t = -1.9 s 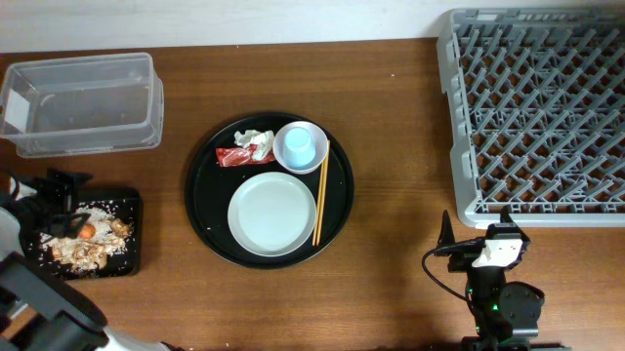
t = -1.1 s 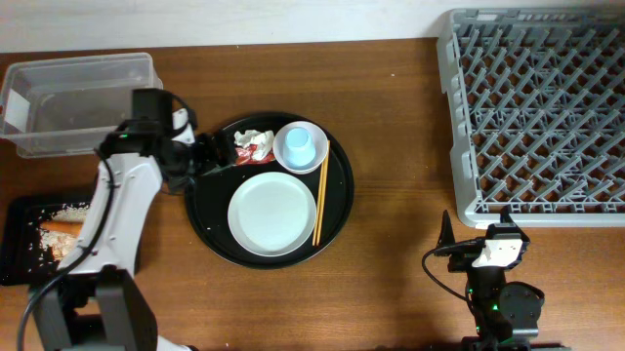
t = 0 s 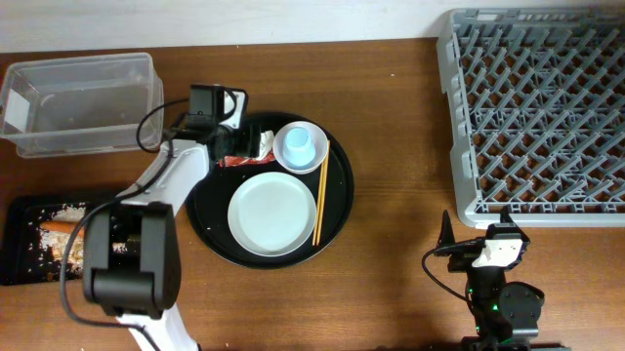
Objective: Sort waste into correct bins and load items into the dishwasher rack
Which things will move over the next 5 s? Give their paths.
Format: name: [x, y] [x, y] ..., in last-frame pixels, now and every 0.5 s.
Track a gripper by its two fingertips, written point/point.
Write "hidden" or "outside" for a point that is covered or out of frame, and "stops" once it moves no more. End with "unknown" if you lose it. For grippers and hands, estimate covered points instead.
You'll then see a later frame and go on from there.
crumpled white napkin: [255, 143] [256, 142] [256, 140] [254, 135] [211, 83] hidden hidden hidden [107, 125] stops
left gripper: [259, 130]/[258, 155] [261, 131]/[259, 154] [263, 132]/[260, 153] [262, 131]/[259, 149] [209, 90]/[209, 112] [116, 90]/[128, 119] [143, 91]/[157, 120] [198, 110]/[207, 137] [237, 138]/[240, 163] [237, 142]/[240, 161] [237, 146]/[239, 160]

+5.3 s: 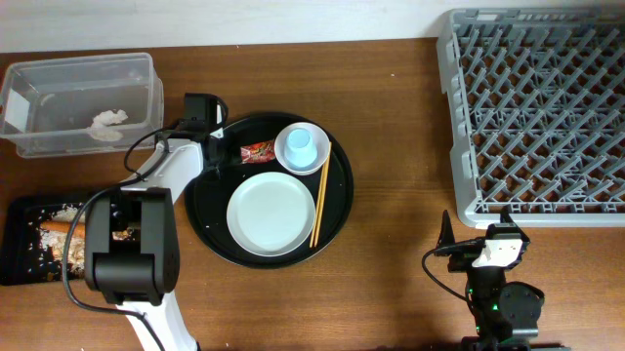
red snack wrapper: [247, 153] [239, 143] [167, 98] [142, 98] [129, 100] [121, 101] stops
left gripper: [237, 148]/[238, 159] [228, 142]/[229, 151] [157, 98]/[163, 108] [135, 93]/[147, 108] [120, 88]/[139, 109] [118, 93]/[142, 119] [145, 118]/[165, 144] [172, 143]/[188, 170] [180, 149]/[194, 176] stops
right gripper: [445, 211]/[506, 210] [445, 211]/[506, 210] [445, 211]/[506, 210] [445, 211]/[506, 210] [445, 211]/[506, 210] [445, 211]/[506, 210] [445, 211]/[506, 210] [445, 211]/[506, 210] [445, 211]/[506, 210] [395, 283]/[426, 236] [388, 287]/[421, 229]

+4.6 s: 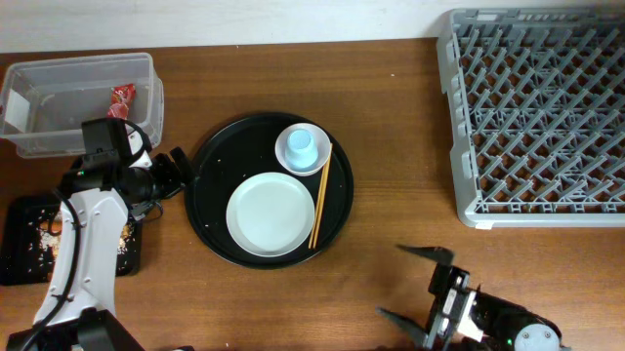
light blue cup: [301, 147] [301, 147] [301, 147] [301, 147] [301, 147] [301, 147] [301, 147] hidden hidden hidden [568, 137]
right gripper: [377, 309]/[396, 246] [393, 279]/[430, 222] [397, 216]/[428, 146] [345, 174]/[353, 113] [292, 156]/[288, 117] [283, 160]/[277, 126] [286, 167]/[278, 137] [292, 163]/[285, 136] [322, 149]/[315, 121] [443, 147]/[432, 119] [565, 145]/[549, 117]

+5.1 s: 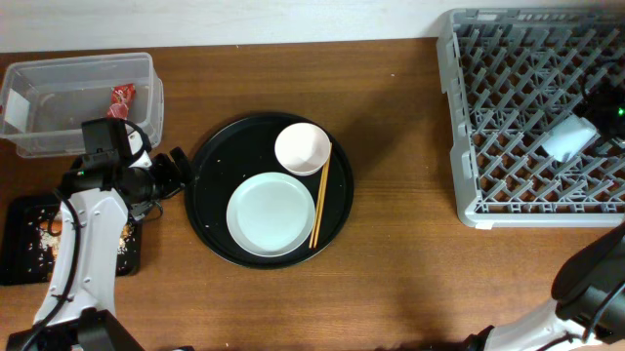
small pink bowl: [303, 149] [303, 149] [303, 149] [303, 149] [304, 148] [304, 146] [358, 122] [499, 71] [512, 86] [522, 81] [524, 74]
right gripper: [589, 144]/[572, 116] [470, 86]/[467, 53] [286, 157]/[279, 133] [271, 180]/[266, 156] [275, 176]/[272, 158] [277, 169]/[275, 158] [336, 128]/[334, 117] [493, 58]/[492, 50] [516, 73]/[516, 66] [528, 70]/[528, 63] [528, 66]/[529, 60]

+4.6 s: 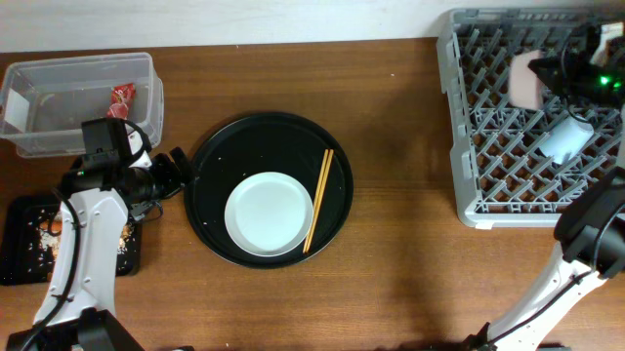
small pink bowl: [525, 80] [523, 73] [522, 66] [536, 73] [547, 86] [554, 98] hidden hidden [554, 98] stops
right gripper: [531, 69]/[531, 62] [527, 65]/[528, 59] [523, 61]/[524, 56] [544, 70]/[545, 63] outside outside [421, 106]/[405, 74] [335, 144]/[322, 119] [281, 177]/[272, 157] [285, 184]/[277, 169] [289, 191]/[283, 182]

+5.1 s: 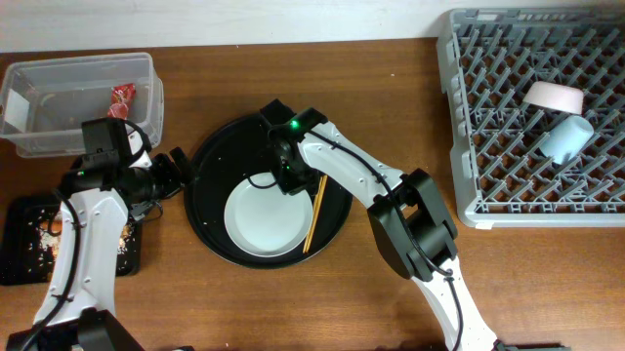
round pale gray plate: [269, 214] [292, 164] [371, 89] [505, 49] [528, 53] [505, 61] [513, 67] [505, 71] [489, 67] hidden [478, 65]
right gripper: [290, 192]/[284, 184] [322, 143]/[317, 133] [405, 79]/[401, 67] [522, 51]/[516, 42] [536, 54]/[530, 46] [510, 60]/[505, 52] [513, 64]/[508, 54] [504, 65]/[499, 52] [459, 57]/[459, 31] [363, 73]/[364, 40] [306, 121]/[302, 94]

